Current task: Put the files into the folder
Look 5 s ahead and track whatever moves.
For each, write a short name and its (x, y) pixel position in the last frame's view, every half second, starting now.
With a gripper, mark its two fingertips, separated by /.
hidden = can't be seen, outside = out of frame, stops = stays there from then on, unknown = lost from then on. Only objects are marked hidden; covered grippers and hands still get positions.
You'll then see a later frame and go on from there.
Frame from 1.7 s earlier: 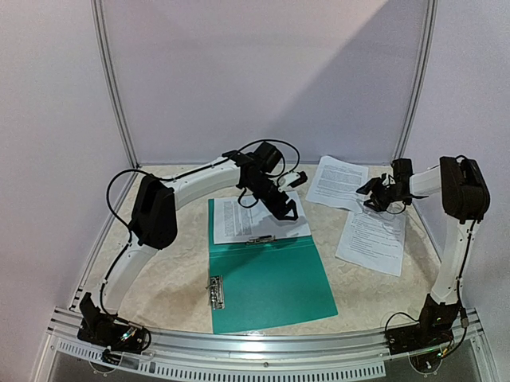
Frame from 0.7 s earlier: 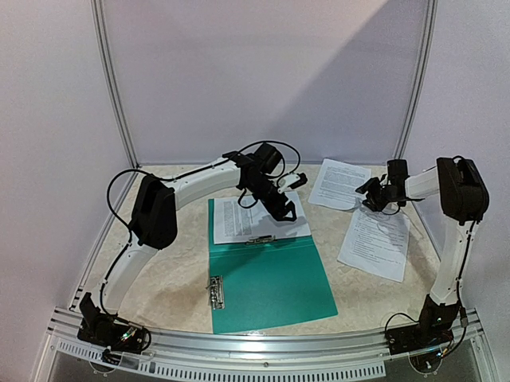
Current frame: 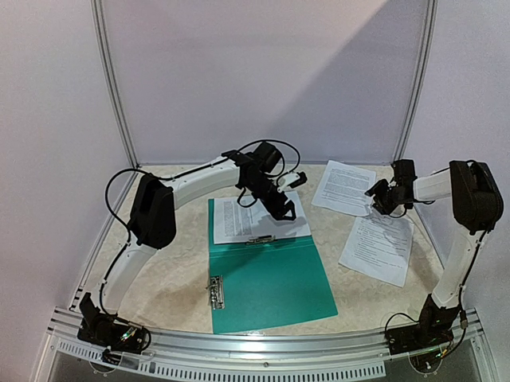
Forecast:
paper sheet with dense text: (344, 188) (343, 187) (342, 186) (327, 175) (283, 188) (240, 245) (218, 252) (209, 223) (203, 189) (204, 176) (222, 185)
robot's left gripper: (284, 204)/(294, 218) (283, 201)/(294, 216) (282, 197)/(292, 213) (243, 146)/(252, 167) (178, 143)/(175, 182) (151, 198)/(143, 243) (153, 206)/(140, 253) (154, 220)/(152, 228) (138, 189)/(138, 189) (139, 184)/(139, 184) (147, 183)/(146, 187)
robot's right gripper: (367, 192)/(374, 204) (367, 199)/(373, 207) (364, 204)/(364, 205) (351, 129)/(351, 130) (278, 218)/(278, 218) (273, 238)/(273, 238) (272, 218)/(272, 217) (275, 195)/(275, 195) (287, 184)/(307, 156) (283, 167)/(293, 141) (266, 159)/(266, 158)

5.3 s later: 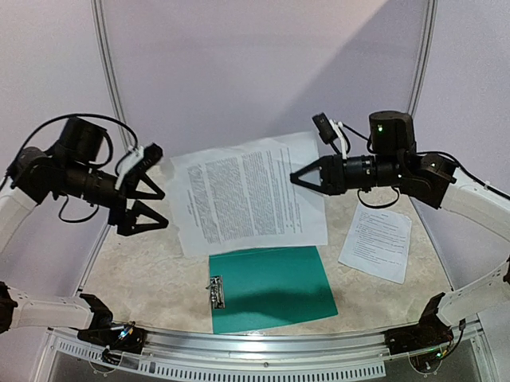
paper sheet with dense text: (248, 197) (306, 275) (308, 285) (302, 279) (291, 279) (280, 279) (269, 279) stops
robot's left gripper: (165, 197)/(167, 225) (204, 265)/(200, 298) (216, 281)/(215, 288) (214, 265)/(215, 270) (214, 260)/(215, 266) (215, 261)/(216, 267) (216, 262)/(216, 267) (216, 262)/(216, 267) (215, 262)/(216, 268) (215, 261)/(216, 268) (215, 250)/(217, 264)
robot's right gripper: (292, 179)/(292, 179) (338, 253)/(338, 253) (336, 262)/(336, 263) (329, 256)/(330, 256) (319, 248)/(319, 249) (310, 265)/(310, 265) (301, 265)/(301, 265) (299, 263)/(301, 266) (295, 251)/(311, 266) (306, 253)/(329, 265) (366, 214)/(397, 216)

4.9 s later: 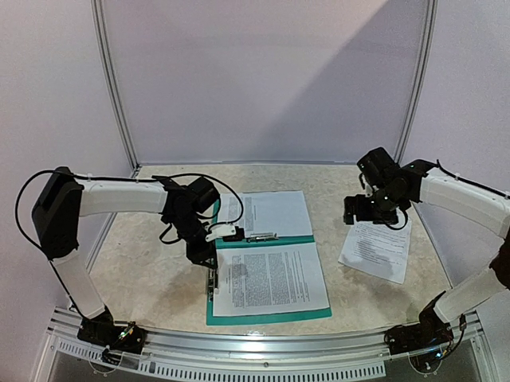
paper sheet with widely spaced text: (377, 241) (377, 241) (375, 240) (364, 242) (362, 242) (357, 241) (353, 239) (328, 231) (293, 220) (258, 209) (251, 210)
robot's left gripper: (214, 255)/(216, 267) (213, 235)/(215, 255) (212, 234)/(214, 254) (213, 235)/(215, 255) (214, 233)/(215, 253) (211, 228)/(213, 249) (210, 228)/(212, 249) (206, 212)/(208, 237) (171, 154)/(175, 191) (163, 195)/(156, 237) (184, 188)/(179, 222)
robot's right gripper: (346, 219)/(377, 219) (398, 224)/(423, 233) (396, 217)/(408, 232) (392, 218)/(398, 235) (390, 223)/(401, 245) (383, 226)/(387, 244) (371, 235)/(373, 245) (389, 189)/(389, 190) (301, 184)/(301, 183) (261, 198)/(261, 198) (253, 206)/(253, 205)

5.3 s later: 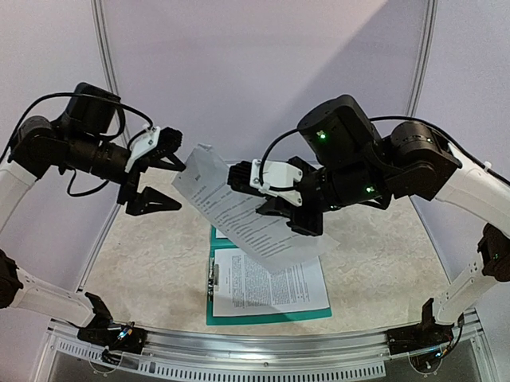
paper sheet with widely spaced text: (253, 213) (239, 205) (219, 164) (214, 117) (227, 134) (259, 171) (290, 218) (282, 258) (272, 268) (269, 270) (269, 272)
robot's left gripper: (184, 168)/(179, 207) (193, 184)/(189, 214) (174, 171)/(174, 171) (140, 138)/(140, 138) (158, 149)/(158, 149) (162, 134)/(160, 164) (177, 203)/(185, 226) (190, 238)/(196, 253) (199, 261)/(205, 266) stops
robot's right gripper: (260, 210)/(260, 210) (263, 202)/(263, 202) (256, 193)/(279, 150) (339, 138)/(348, 104) (288, 135)/(289, 124) (294, 134)/(294, 134) (312, 202)/(312, 202) (295, 234)/(295, 234) (293, 247)/(293, 247) (288, 247)/(288, 247) (290, 252)/(290, 252)

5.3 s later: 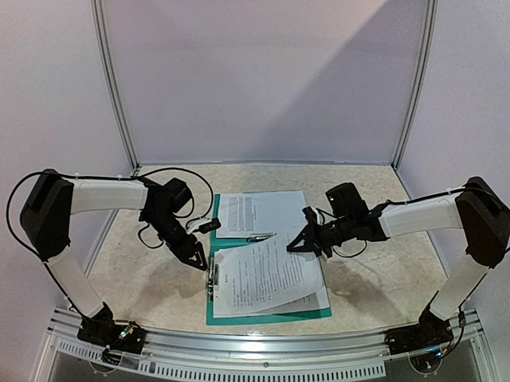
robot's left gripper: (200, 263)/(206, 268) (200, 263)/(206, 267) (200, 262)/(206, 267) (199, 258)/(204, 264) (200, 250)/(206, 253) (209, 255)/(214, 258) (213, 257)/(218, 260) (216, 264)/(219, 268) (209, 271)/(205, 280) (195, 237)/(199, 241) (202, 248)/(209, 249)
robot's right gripper: (287, 249)/(289, 251) (283, 245)/(307, 259) (303, 256)/(334, 258) (289, 257)/(312, 249) (243, 244)/(247, 241) (245, 268)/(245, 268) (243, 270)/(244, 270) (242, 270)/(242, 270) (240, 269)/(241, 269) (218, 254)/(219, 254) (204, 274)/(207, 262)

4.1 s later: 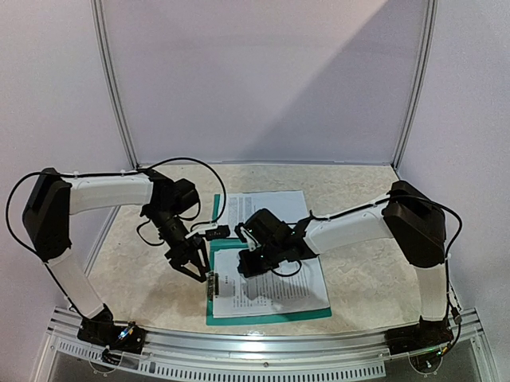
robot's left gripper: (209, 270)/(204, 279) (195, 238)/(200, 242) (203, 248)/(210, 250) (208, 244)/(216, 244) (212, 242)/(219, 242) stops
robot's right gripper: (240, 269)/(240, 269) (217, 255)/(220, 254) (201, 277)/(204, 264) (203, 283)/(203, 271) (203, 283)/(202, 278) (203, 275)/(203, 273) (204, 279)/(205, 276) (209, 289)/(209, 284) stops

